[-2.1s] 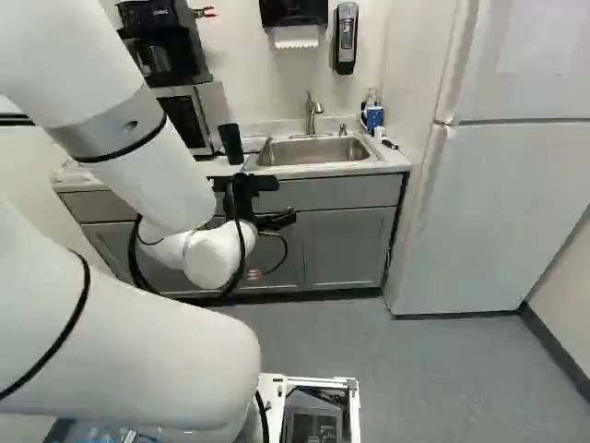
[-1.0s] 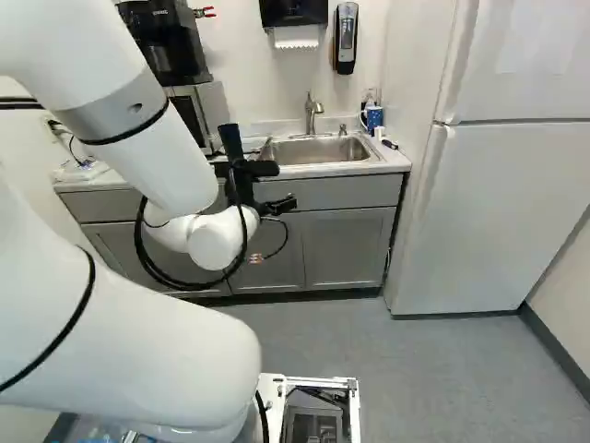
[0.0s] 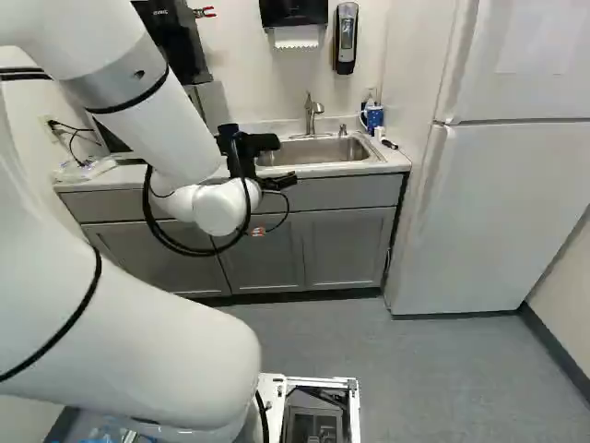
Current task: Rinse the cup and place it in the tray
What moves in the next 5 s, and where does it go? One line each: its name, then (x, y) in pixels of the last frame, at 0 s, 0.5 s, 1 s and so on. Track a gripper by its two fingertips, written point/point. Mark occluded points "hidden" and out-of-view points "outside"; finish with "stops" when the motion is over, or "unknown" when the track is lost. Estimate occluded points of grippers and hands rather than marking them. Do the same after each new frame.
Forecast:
black robot gripper: (228, 177)/(293, 174) (227, 173)/(292, 170) (226, 165)/(292, 164) (226, 157)/(292, 155) (225, 147)/(291, 145) (224, 134)/(291, 131) (223, 120)/(291, 117) (222, 108)/(291, 105) (221, 97)/(291, 94) (221, 89)/(291, 86) (220, 80)/(291, 78)

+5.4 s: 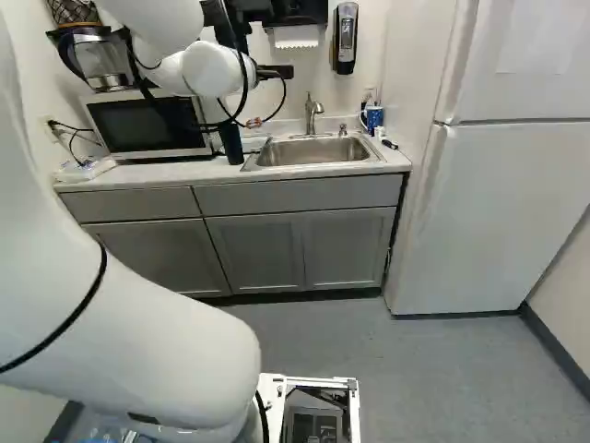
dark blue cup: (231, 144) (231, 144) (231, 144) (230, 145) (223, 147) (216, 150) (216, 152) (215, 155) (212, 157) (204, 159) (199, 161)
metal faucet handle: (309, 98) (309, 98) (309, 98) (309, 98) (306, 98) (305, 99) (311, 100) (317, 100) stops

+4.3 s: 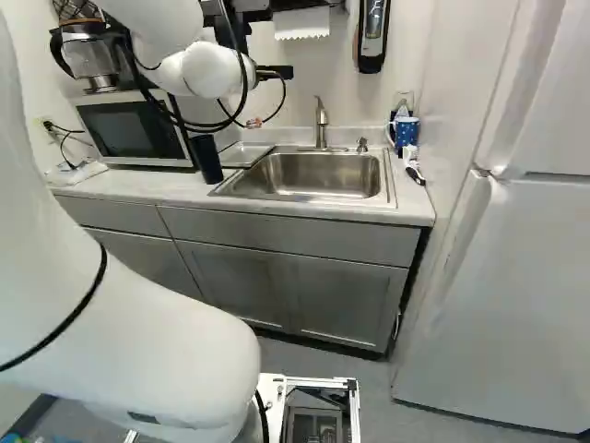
dark blue cup: (206, 159) (201, 160) (195, 162) (187, 163) stops
black robot gripper: (219, 74)/(290, 71) (219, 74)/(290, 71) (219, 74)/(290, 71) (219, 74)/(290, 71) (222, 75)/(291, 73) (228, 80)/(293, 80) (236, 86)/(296, 88) (244, 90)/(301, 92) (251, 92)/(306, 95) (258, 95)/(311, 98) (262, 96)/(312, 99)

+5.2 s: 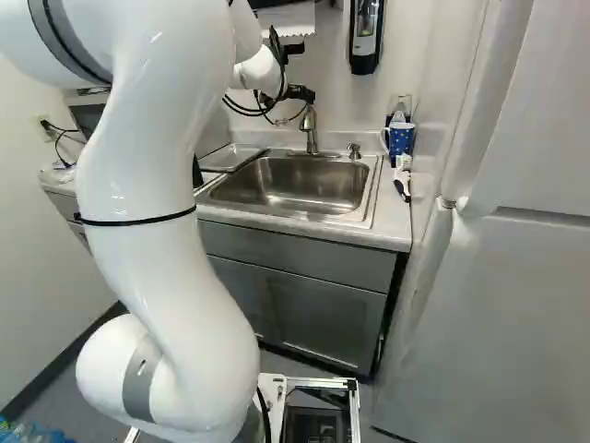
black robot gripper: (263, 96)/(313, 99) (263, 96)/(313, 99) (261, 94)/(311, 97) (259, 93)/(309, 95) (257, 91)/(308, 93) (257, 90)/(308, 91) (258, 89)/(311, 90) (263, 87)/(318, 88) (268, 96)/(323, 97) (273, 117)/(323, 117) (267, 137)/(318, 141)

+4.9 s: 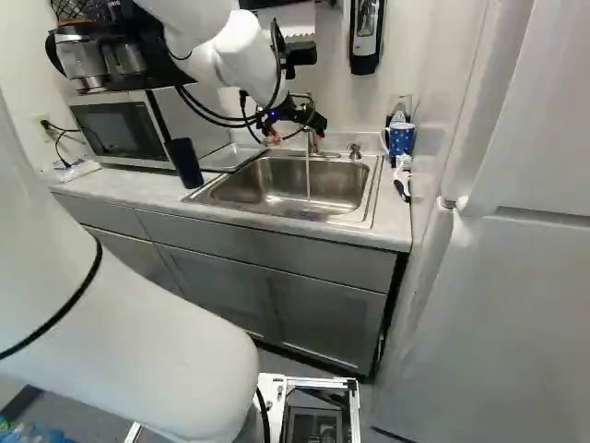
black robot gripper: (268, 135)/(319, 138) (260, 146)/(316, 151) (256, 146)/(314, 152) (245, 146)/(304, 152) (229, 148)/(288, 152) (217, 150)/(273, 152) (203, 153)/(257, 151) (188, 156)/(240, 152) (170, 159)/(223, 153) (158, 164)/(211, 157) (158, 168)/(209, 159)

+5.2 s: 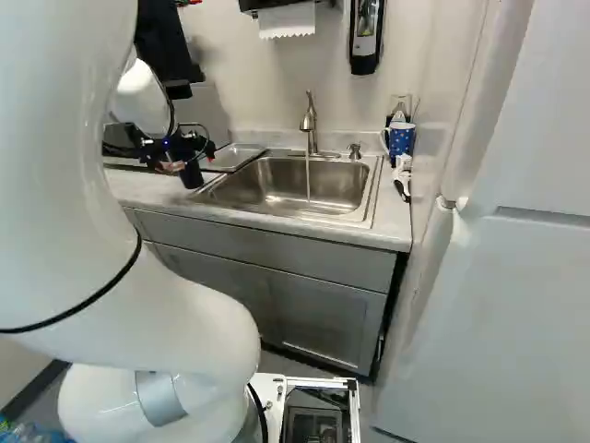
dark blue cup: (185, 163) (185, 163) (185, 163) (185, 163) (185, 163) (185, 163) (185, 163) (185, 163) (185, 163) (190, 159) (199, 151)
black robot gripper: (159, 169)/(209, 160) (161, 170)/(209, 159) (161, 166)/(209, 157) (161, 162)/(209, 155) (160, 159)/(208, 153) (161, 157)/(209, 151) (164, 156)/(210, 150) (168, 159)/(209, 153) (172, 161)/(202, 156) (179, 156)/(205, 151) (188, 148)/(214, 143)

